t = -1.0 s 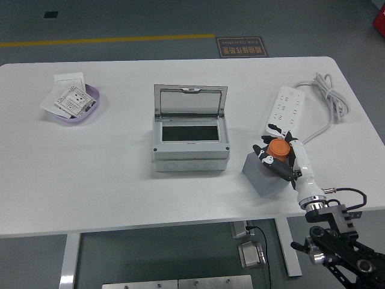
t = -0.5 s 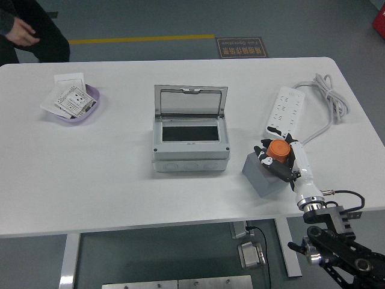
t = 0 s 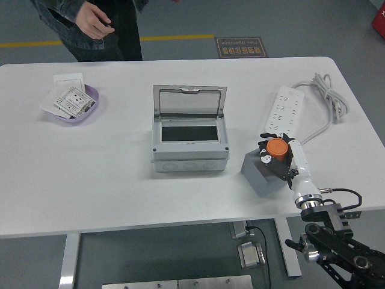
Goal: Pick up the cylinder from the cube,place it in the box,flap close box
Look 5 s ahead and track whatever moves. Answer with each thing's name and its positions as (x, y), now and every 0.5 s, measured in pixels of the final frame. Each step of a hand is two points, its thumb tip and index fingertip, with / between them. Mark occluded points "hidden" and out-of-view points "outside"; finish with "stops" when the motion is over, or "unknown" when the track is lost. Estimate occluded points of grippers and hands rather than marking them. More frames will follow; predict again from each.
orange cylinder: (276, 152) (272, 146) (253, 131) (218, 128) (200, 118) (197, 117) (196, 115) (200, 134) stops
black and white robot hand: (261, 149)/(260, 135) (257, 142)/(255, 131) (235, 130)/(231, 120) (202, 134)/(198, 122) (186, 127)/(180, 116) (182, 127)/(175, 115) (180, 123)/(171, 108) (163, 126)/(170, 101) (161, 113)/(169, 85) (161, 93)/(173, 69) (172, 97)/(184, 75)
human hand on the left: (111, 22)/(114, 30) (156, 56)/(158, 67) (175, 15)/(170, 23) outside outside outside outside (164, 44)/(164, 55) (179, 82)/(177, 97) (180, 99)/(174, 110) (179, 97)/(173, 111)
human hand on the right: outside (196, 64)/(204, 79) (213, 68)/(217, 85) (219, 70)/(219, 88) (219, 71)/(219, 88) (220, 71)/(219, 88) (220, 72)/(219, 88) (207, 76)/(214, 88) (200, 84)/(206, 100) (198, 90)/(202, 109) (198, 90)/(204, 111)

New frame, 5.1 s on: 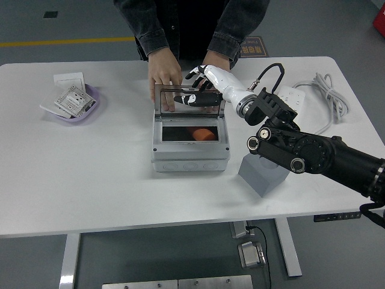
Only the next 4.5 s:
transparent hinged box lid: (190, 101) (189, 112) (190, 125) (190, 129) stops
black and white robot hand: (174, 99)/(186, 78) (171, 121)/(180, 95) (176, 130)/(184, 104) (207, 107)/(218, 82) (256, 84)/(267, 64) (302, 98)/(307, 89) (305, 101)/(316, 88) (306, 100)/(319, 85) (313, 93)/(327, 78) (320, 89)/(335, 74)
human hand on the left: (179, 96)/(173, 111) (179, 98)/(172, 108) (179, 72)/(177, 84) outside outside outside outside outside outside outside

